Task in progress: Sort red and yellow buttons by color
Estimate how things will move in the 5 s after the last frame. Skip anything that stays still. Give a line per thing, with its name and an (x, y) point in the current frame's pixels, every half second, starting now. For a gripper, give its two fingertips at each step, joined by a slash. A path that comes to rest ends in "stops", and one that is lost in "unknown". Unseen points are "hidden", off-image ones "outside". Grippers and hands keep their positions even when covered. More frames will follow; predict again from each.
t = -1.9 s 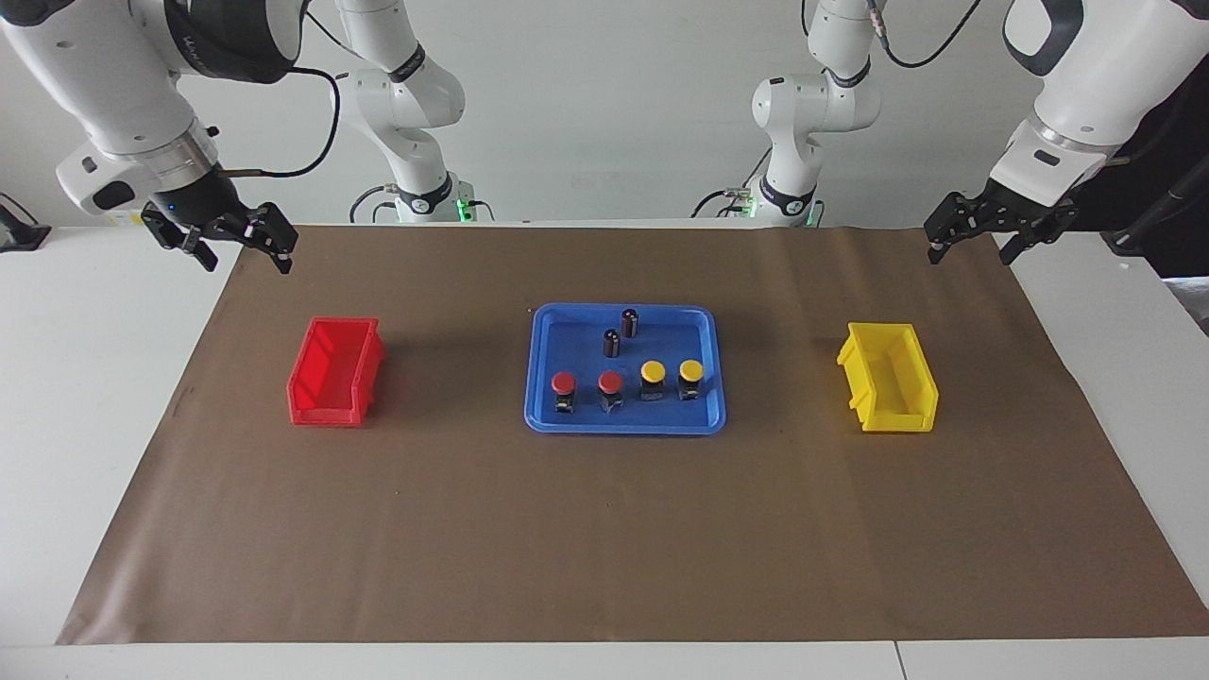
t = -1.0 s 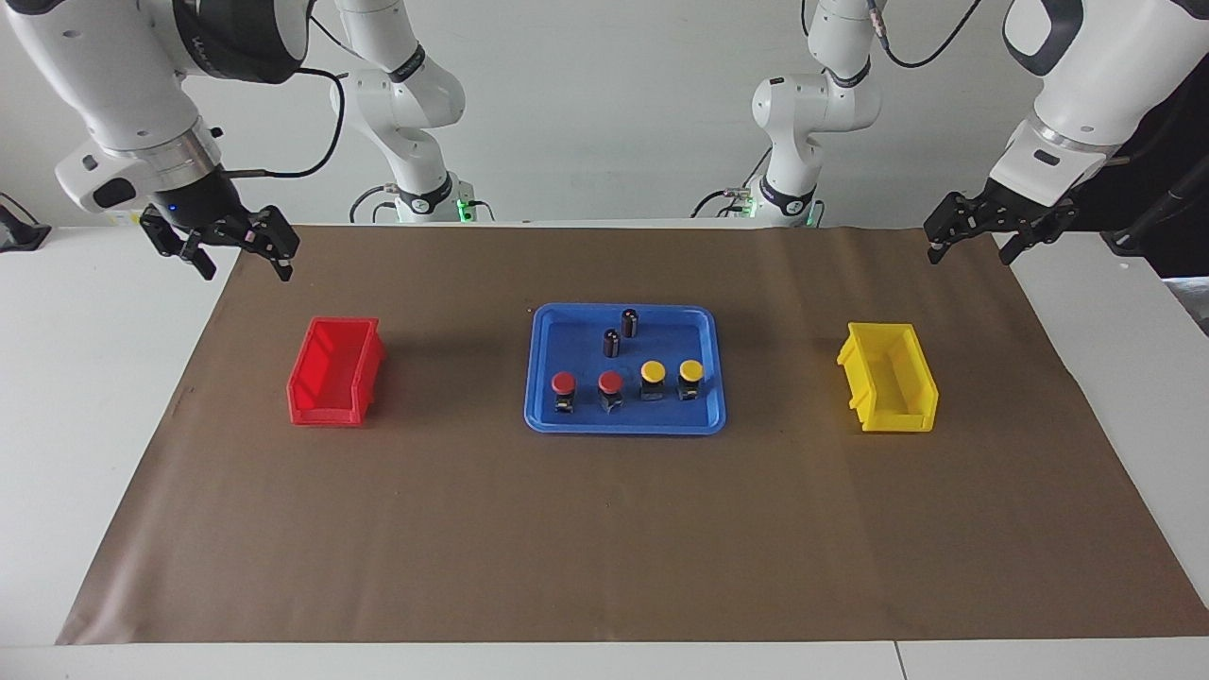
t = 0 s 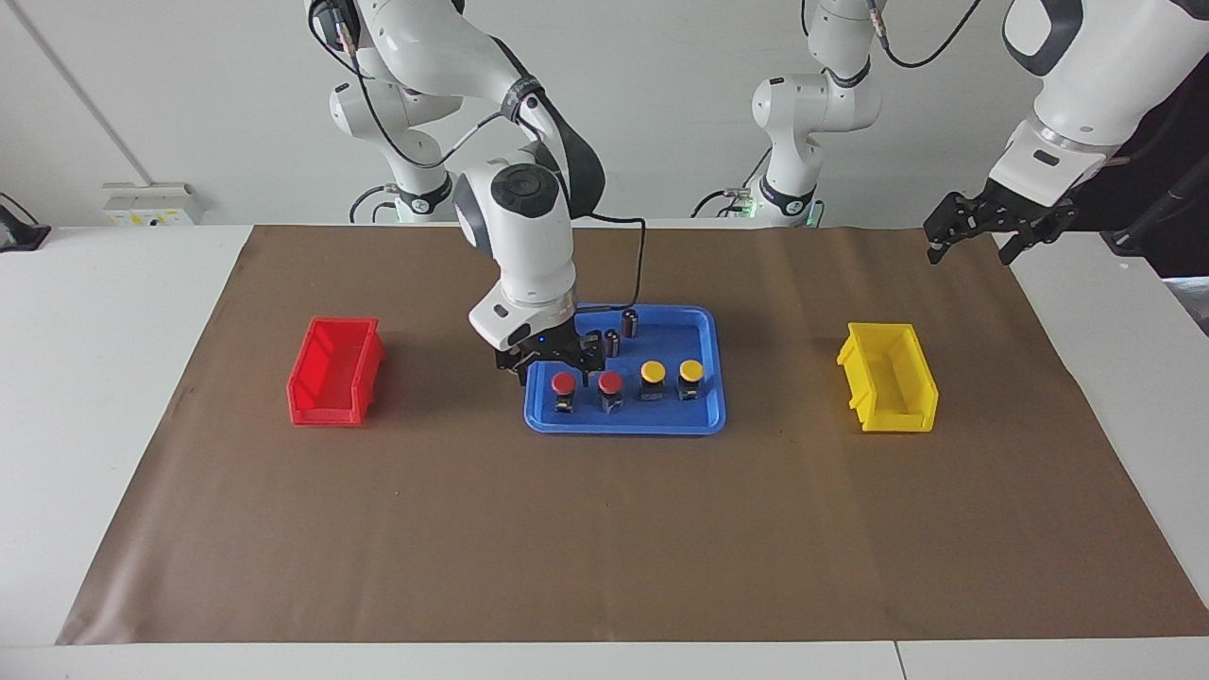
red button: (563, 391) (563, 391) (563, 391) (487, 374) (407, 356) (328, 339) (333, 342) (336, 345) stops
yellow button: (689, 380) (689, 380) (689, 380) (689, 380) (689, 380) (689, 380) (689, 380) (689, 380) (695, 380) (805, 352) (918, 353)
robot's left gripper: (938, 258)/(1004, 258) (938, 258)/(1004, 258) (938, 258)/(1004, 258) (938, 258)/(1004, 258) (905, 254)/(970, 257) (710, 315)/(764, 313) (672, 365)/(713, 361) (673, 373)/(712, 369) (684, 376)/(707, 374) (816, 342)/(842, 340) (915, 345)/(939, 344)
robot's right gripper: (525, 381)/(582, 383) (541, 391)/(586, 392) (545, 390)/(583, 390) (549, 388)/(572, 389) (334, 337)/(363, 335) (309, 337)/(334, 335) (317, 341)/(341, 338) (322, 344)/(345, 342) (327, 344)/(350, 342) (310, 341)/(357, 337) (336, 320)/(402, 318)

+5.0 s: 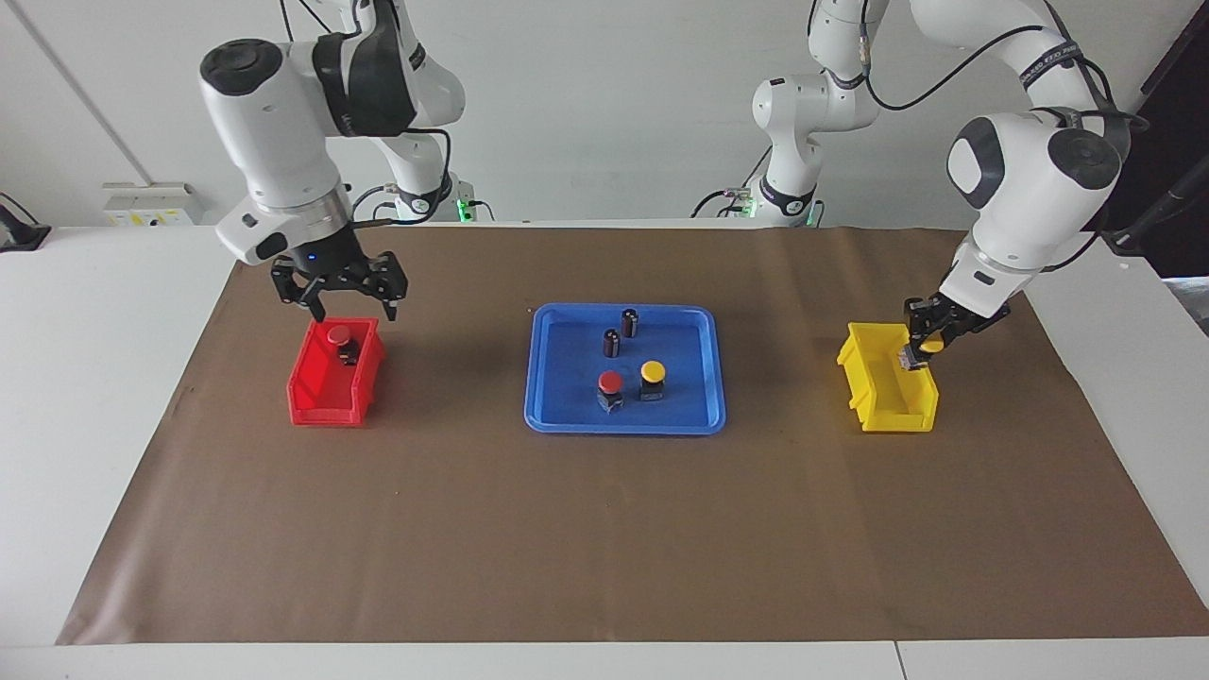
red button: (610, 389) (610, 389) (610, 389) (610, 389) (608, 390) (487, 378) (326, 377) (322, 380) (331, 384) stops
yellow button: (920, 353) (894, 352) (884, 351) stops
yellow button: (652, 380) (652, 380) (652, 380) (652, 380) (652, 380) (652, 380) (652, 380) (652, 380) (655, 381) (754, 345) (894, 337)
robot's left gripper: (917, 345)/(942, 344) (885, 344)/(908, 344) (875, 351)/(897, 350) (877, 350)/(913, 349) (929, 279)/(996, 278) (808, 342)/(867, 336) (650, 371)/(702, 363) (631, 377)/(674, 370) (643, 378)/(665, 374) (728, 344)/(752, 339) (918, 312)/(945, 310)
robot's right gripper: (322, 319)/(387, 317) (552, 357)/(613, 358) (584, 391)/(632, 392) (585, 389)/(627, 390) (593, 391)/(619, 391) (530, 386)/(555, 386) (293, 371)/(321, 368) (305, 381)/(331, 378) (309, 383)/(335, 379) (320, 387)/(344, 384) (320, 386)/(345, 383)

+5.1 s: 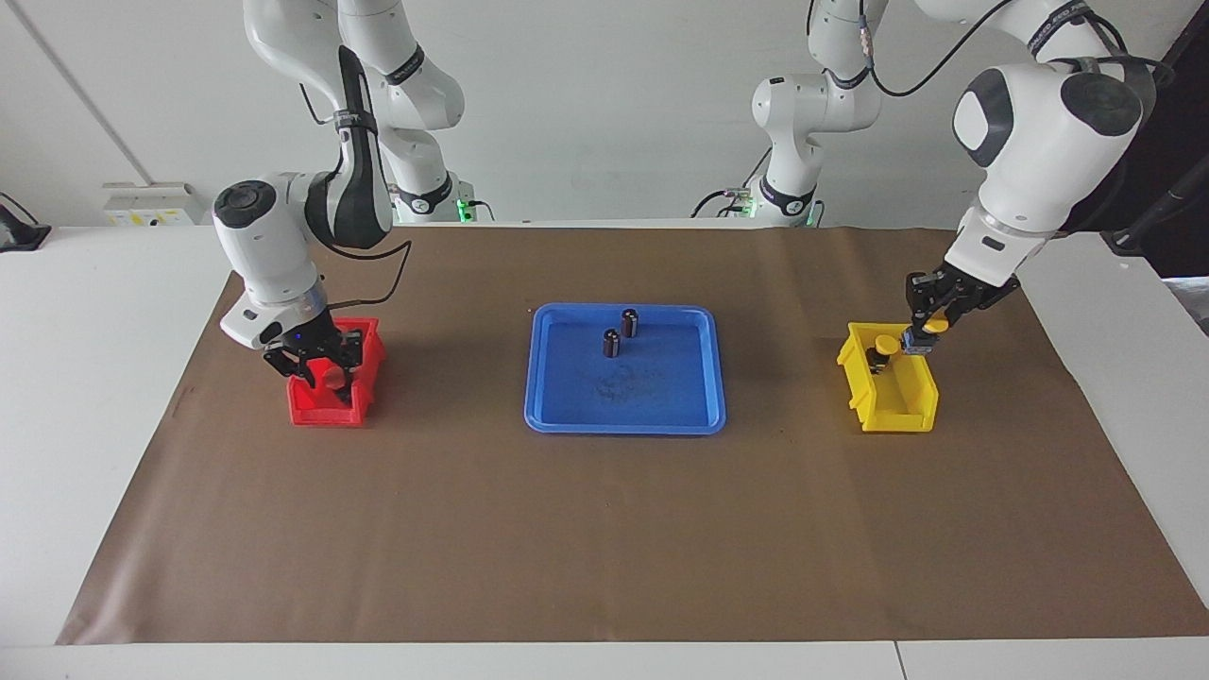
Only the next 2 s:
yellow button: (924, 336) (910, 364) (898, 382) stops
robot's left gripper: (921, 324)/(947, 323) (907, 356)/(931, 355) (890, 379)/(913, 378) (887, 384)/(917, 383) (919, 346)/(980, 344)
robot's right gripper: (316, 386)/(348, 381) (262, 354)/(325, 345) (219, 278)/(291, 271) (211, 272)/(282, 271) (210, 272)/(280, 270)

